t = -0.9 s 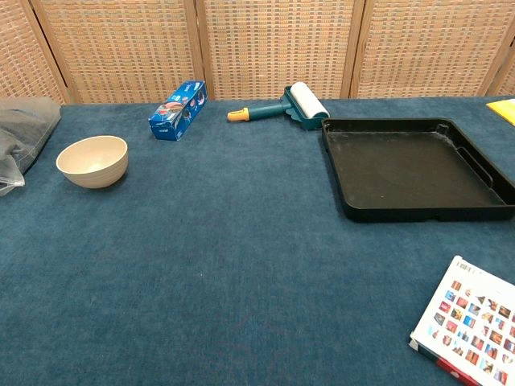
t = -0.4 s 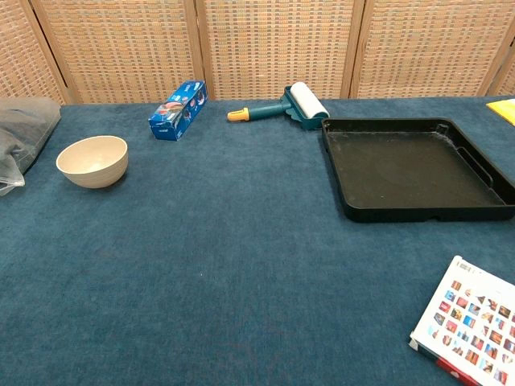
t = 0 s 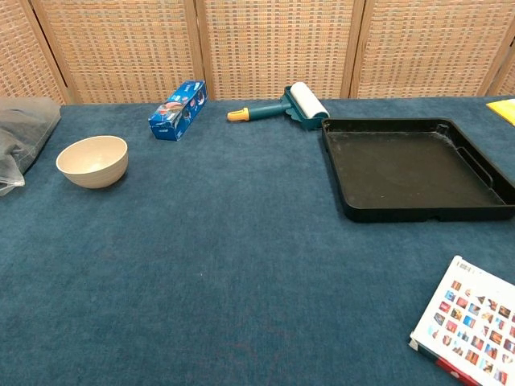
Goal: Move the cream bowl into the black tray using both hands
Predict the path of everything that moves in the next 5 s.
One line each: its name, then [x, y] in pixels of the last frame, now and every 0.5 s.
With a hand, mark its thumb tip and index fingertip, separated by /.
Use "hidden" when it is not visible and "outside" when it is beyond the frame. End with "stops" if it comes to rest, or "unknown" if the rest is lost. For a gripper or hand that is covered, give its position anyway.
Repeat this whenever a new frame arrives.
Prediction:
cream bowl: [93, 162] [93, 162] [93, 162] [93, 162] [97, 153] [120, 129] [196, 120] [260, 147] [266, 169] stops
left hand: outside [0, 157]/[18, 125] [45, 175]/[60, 145] [78, 187]/[88, 162] [91, 181]/[94, 163] [111, 157]/[112, 144] [182, 148]/[185, 135] [240, 169]/[247, 156] [244, 188]/[270, 149] [189, 150]/[221, 73] [43, 122]/[61, 18]

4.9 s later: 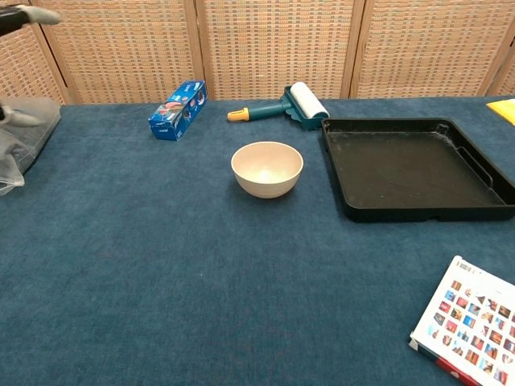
cream bowl: [267, 169] [267, 169] [267, 169] [267, 169] [267, 169] [267, 169] [270, 168] [287, 155] [340, 134] [403, 122] [408, 142]
right hand: outside [472, 149]/[435, 61] [352, 170]/[323, 113] [292, 193]/[272, 154] [280, 202]/[266, 171] [271, 198]/[266, 180] [271, 193]/[273, 179] [278, 184]/[284, 170] [331, 163]/[338, 148] [398, 150]/[403, 133] [413, 169]/[420, 156]

